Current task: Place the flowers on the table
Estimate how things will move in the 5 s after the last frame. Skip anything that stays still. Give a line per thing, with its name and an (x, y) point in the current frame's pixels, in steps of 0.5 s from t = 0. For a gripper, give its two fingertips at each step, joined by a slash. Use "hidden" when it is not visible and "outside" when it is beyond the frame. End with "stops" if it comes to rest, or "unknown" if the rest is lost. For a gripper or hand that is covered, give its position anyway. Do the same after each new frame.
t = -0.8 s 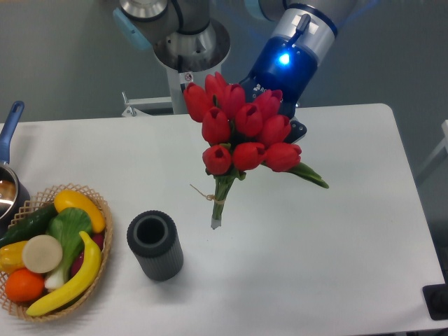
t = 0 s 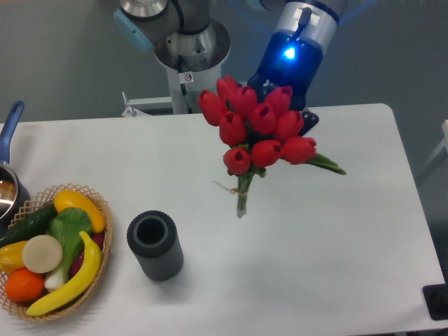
red tulip bouquet: (260, 136) (271, 148) (282, 160) (293, 171) (290, 181) (288, 191) (286, 196) (283, 197) (280, 202) (277, 208) (274, 214)
gripper: (257, 170)/(233, 159) (285, 158)/(260, 153) (300, 162)/(278, 158) (306, 170)/(287, 166) (304, 178)/(287, 173) (300, 187)/(284, 182) (297, 191)/(281, 185) (295, 192)/(281, 186) (291, 198)/(277, 191) (290, 201)/(275, 195) (297, 205)/(273, 195)

